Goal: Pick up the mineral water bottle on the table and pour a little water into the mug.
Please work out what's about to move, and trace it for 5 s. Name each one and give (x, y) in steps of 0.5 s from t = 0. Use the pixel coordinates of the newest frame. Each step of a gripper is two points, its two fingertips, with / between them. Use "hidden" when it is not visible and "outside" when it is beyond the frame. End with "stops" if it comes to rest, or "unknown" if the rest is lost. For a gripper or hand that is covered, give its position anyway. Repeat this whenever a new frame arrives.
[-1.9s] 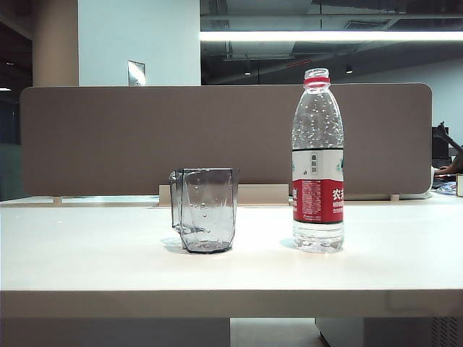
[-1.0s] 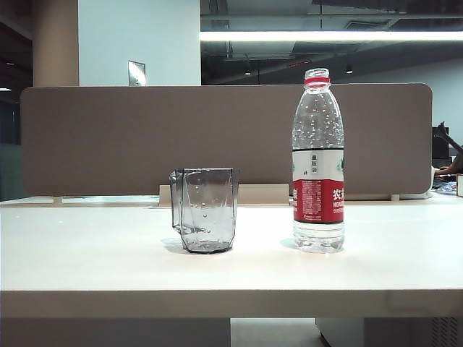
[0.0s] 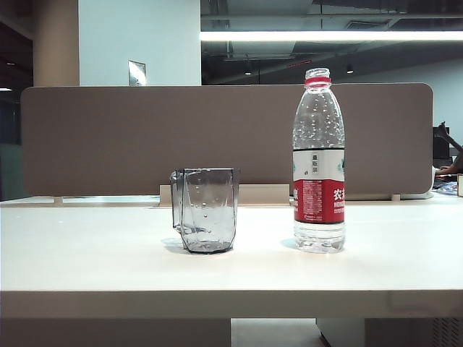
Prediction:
clear water bottle with red label: (318, 164) (318, 164) (318, 164) (318, 164) (318, 164) (318, 164) (318, 164) (318, 164) (319, 164) (320, 164) (310, 143)
robot's left gripper: outside (22, 1)/(22, 1) (15, 51)/(15, 51) stops
robot's right gripper: outside outside outside (408, 104)/(414, 105) (429, 206)/(440, 210) (398, 198)/(439, 209) (338, 176)/(385, 175) (303, 192)/(347, 190) (291, 184)/(327, 186) (296, 184)/(323, 185) (292, 168)/(315, 161)

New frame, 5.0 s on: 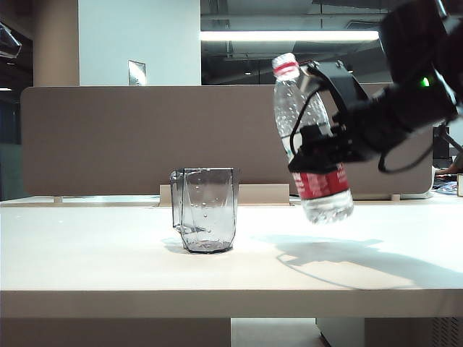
clear water bottle with red label: (310, 142) (317, 140) (309, 135) (301, 135) (295, 128) (294, 128) (293, 123) (290, 122) (284, 126) (290, 150) (300, 157)
robot's right gripper: (292, 168)/(315, 161) (315, 170)/(328, 150) (313, 166)/(315, 140) (309, 157)/(307, 130) (309, 148)/(303, 120) (309, 146)/(300, 118) (307, 140)/(299, 113) (301, 142)/(296, 114) (286, 153)/(296, 130) (264, 166)/(289, 164) (277, 169)/(305, 172)

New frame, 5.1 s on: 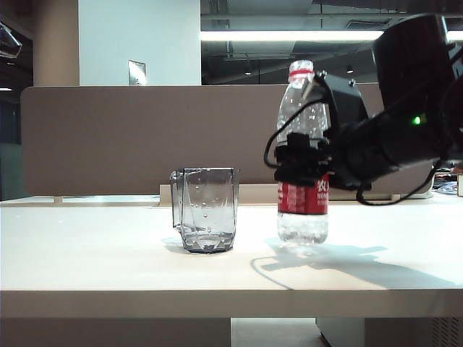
clear water bottle with red label: (302, 157) (299, 162) (296, 164) stops
robot's right gripper: (277, 176)/(305, 178) (272, 183)/(306, 186) (268, 191)/(315, 194) (298, 179)/(348, 184) (389, 188)/(389, 188) (435, 206)/(436, 206) outside outside outside outside outside

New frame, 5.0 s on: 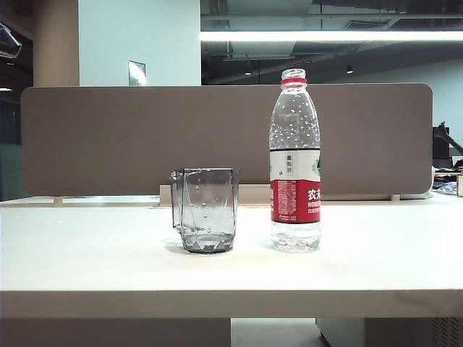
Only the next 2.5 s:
robot's left gripper: (15, 51)/(15, 51) (12, 46)/(12, 46) outside outside outside outside

